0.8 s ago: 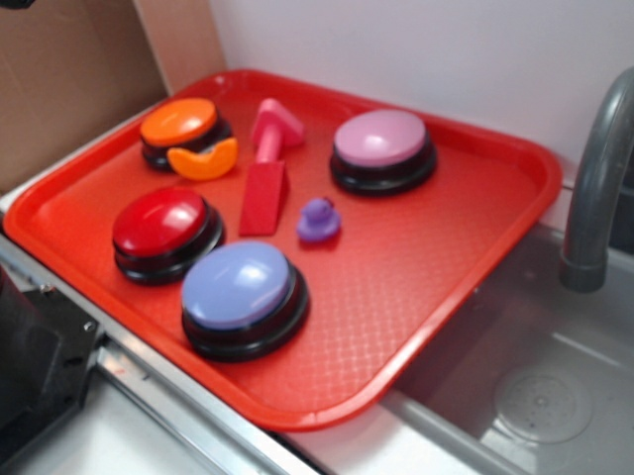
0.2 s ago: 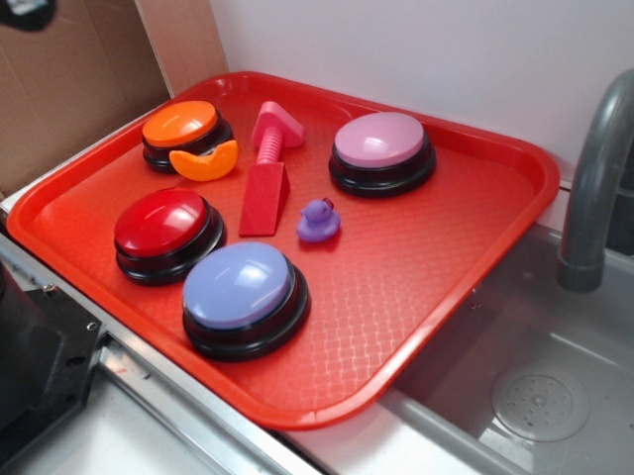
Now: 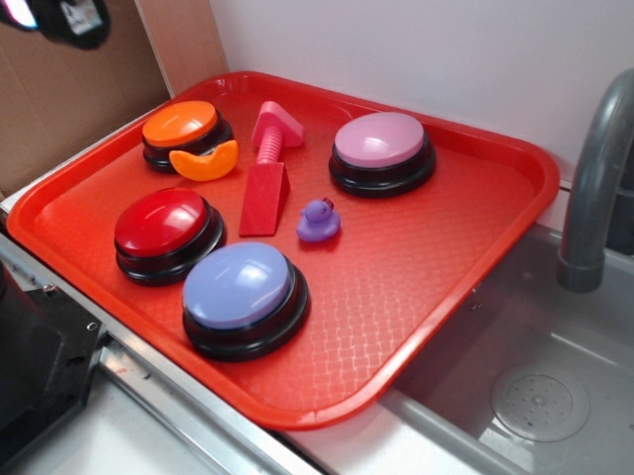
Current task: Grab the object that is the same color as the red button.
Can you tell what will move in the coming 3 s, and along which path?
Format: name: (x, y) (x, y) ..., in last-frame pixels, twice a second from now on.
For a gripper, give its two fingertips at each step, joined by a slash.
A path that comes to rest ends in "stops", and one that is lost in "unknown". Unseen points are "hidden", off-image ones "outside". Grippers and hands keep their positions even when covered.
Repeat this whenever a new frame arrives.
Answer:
red triangular block: (265, 198) (265, 198) (265, 198) (253, 199) (244, 172) (236, 138) (232, 117)
black robot gripper: (18, 30)/(87, 46) (138, 94)/(215, 100) (189, 148)/(269, 154) (209, 191)/(287, 197) (214, 168)/(284, 178) (218, 130)/(279, 146) (220, 107)/(276, 127)

